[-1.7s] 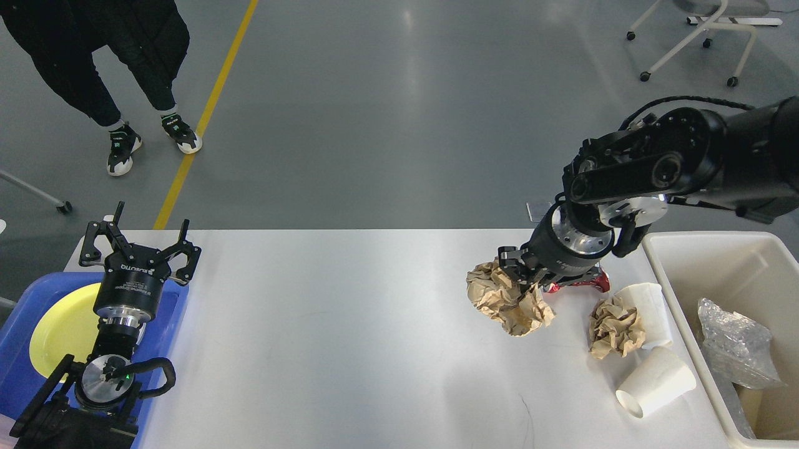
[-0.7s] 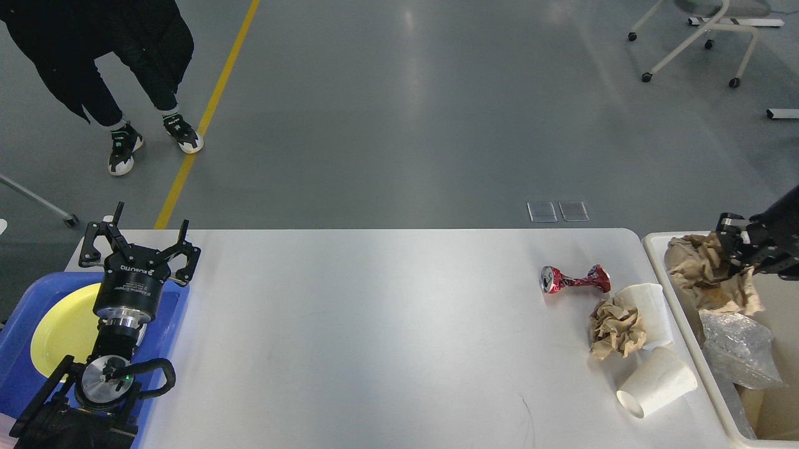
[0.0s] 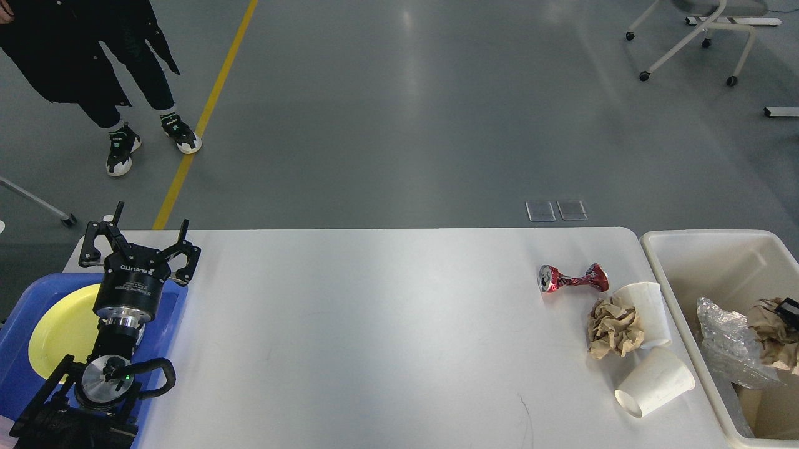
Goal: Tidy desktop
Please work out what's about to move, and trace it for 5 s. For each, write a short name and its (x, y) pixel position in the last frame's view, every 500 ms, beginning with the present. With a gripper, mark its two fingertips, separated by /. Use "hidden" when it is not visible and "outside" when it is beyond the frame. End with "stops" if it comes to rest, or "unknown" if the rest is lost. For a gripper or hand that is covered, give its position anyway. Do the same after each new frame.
large crumpled brown paper: (777, 337) (764, 359) (752, 381) (746, 396) stops
crumpled silver foil bag: (734, 344) (733, 340) (733, 335) (723, 333) (712, 333) stops
robot's right gripper: outside (787, 368)/(787, 368) (759, 352)/outside (759, 346)/outside (747, 263)/outside (659, 228)/(727, 233) (641, 267)/(719, 275) (648, 277)/(723, 288) (641, 288)/(708, 304) (594, 315)/(647, 333) (590, 315)/(640, 334)

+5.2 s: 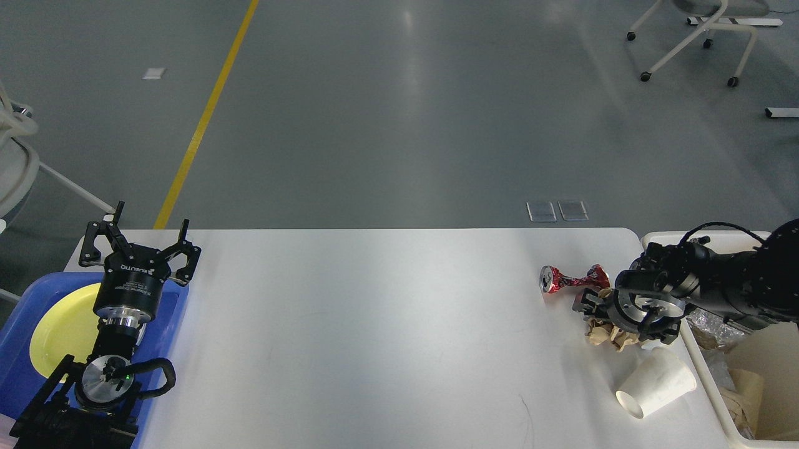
small crumpled brown paper: (614, 323) (613, 321) (609, 316) (606, 316) (607, 297) (607, 249) (651, 257) (791, 277) (779, 344) (767, 354) (751, 387)
robot's right gripper: (590, 315)/(640, 333) (597, 307)/(644, 326) (617, 320)/(626, 323) (614, 323)/(614, 323) (616, 302)/(616, 302) (620, 256)/(620, 256) (655, 260)/(655, 260) outside outside (757, 359)/outside (754, 346)/outside

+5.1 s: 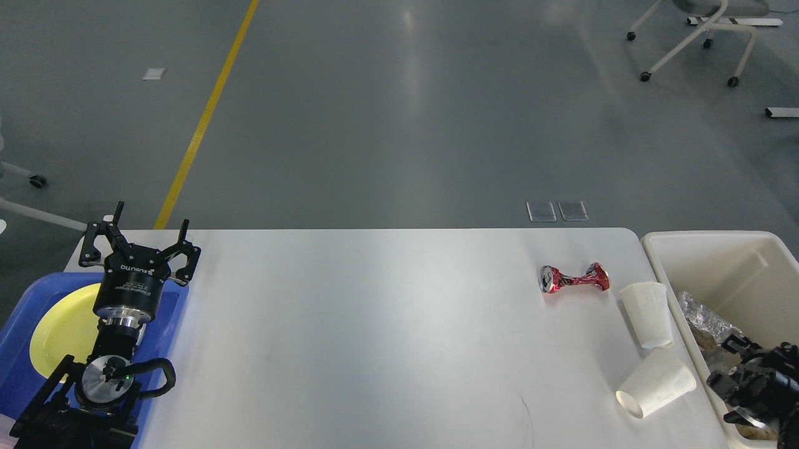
robot's right gripper: (754, 342)/outside (727, 277)/(784, 301) (635, 201)/(698, 201) (595, 219)/(669, 217) (602, 225)/(676, 225) (608, 232)/(680, 242) (642, 257)/(694, 297) (648, 327)/(698, 370) (642, 358)/(686, 400) (630, 367)/(670, 408) (649, 382)/(669, 400)

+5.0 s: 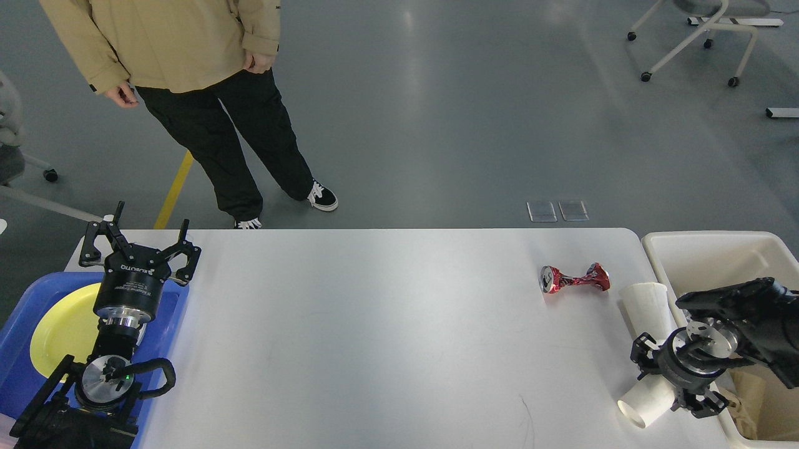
white paper cup: (655, 393) (645, 392) (665, 368) (685, 315) (700, 303) (772, 282) (771, 357) (753, 397) (743, 385) (727, 368) (723, 368)
robot's right gripper: (649, 382)/(668, 400) (650, 387)/(650, 387) (669, 351)/(669, 351) (675, 294)/(675, 294) (691, 282)/(691, 282) (775, 269)/(775, 269) (791, 342)/(791, 342) (759, 353)/(794, 377) (762, 334)/outside (769, 316)/outside (715, 250)/(778, 264)

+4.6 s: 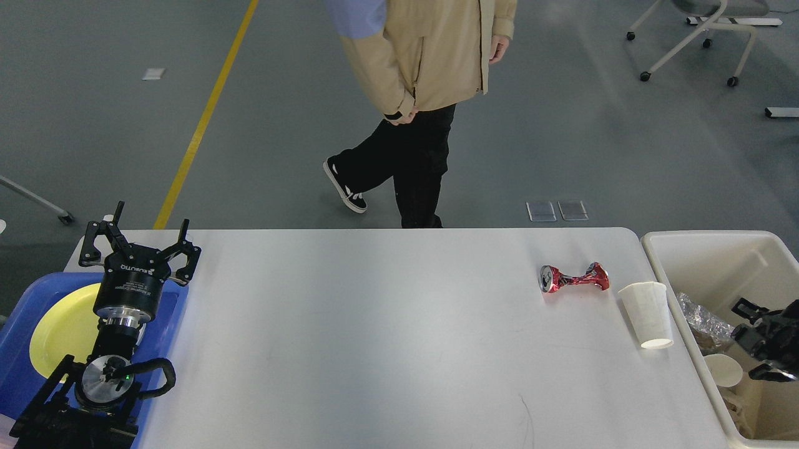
robot's right gripper: (760, 306)/outside (690, 222)/(755, 231) (621, 195)/(695, 184) (621, 245)/(699, 241) (634, 220)/(713, 223) (653, 222)/(713, 229) (666, 272)/(716, 272) (641, 293)/(686, 294) (630, 303)/(674, 304) (622, 308)/(659, 309) (644, 320)/(644, 320)

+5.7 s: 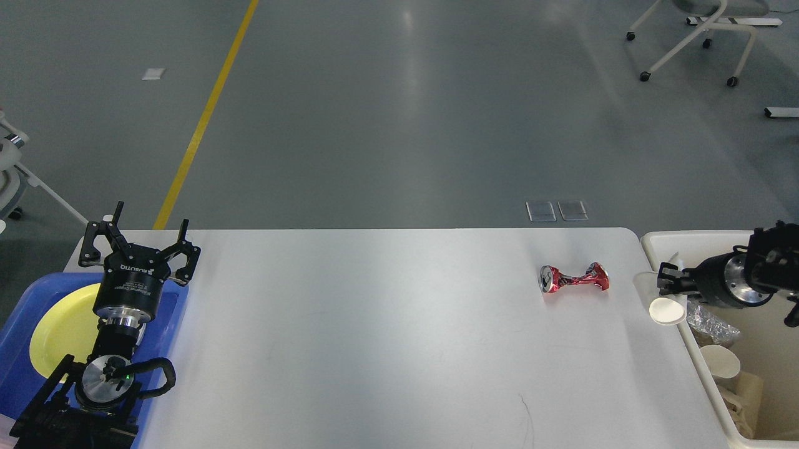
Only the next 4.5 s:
white paper cup: (659, 297) (711, 277) (759, 277) (796, 287) (776, 337) (763, 371) (763, 392) (769, 414) stops
robot's right gripper: (667, 284)/(667, 284) (721, 268)/(721, 268) (757, 273)/(757, 273) outside outside (769, 359)/(789, 373) (766, 345)/outside (769, 322)/outside (708, 245)/(772, 252) (623, 196)/(697, 194)

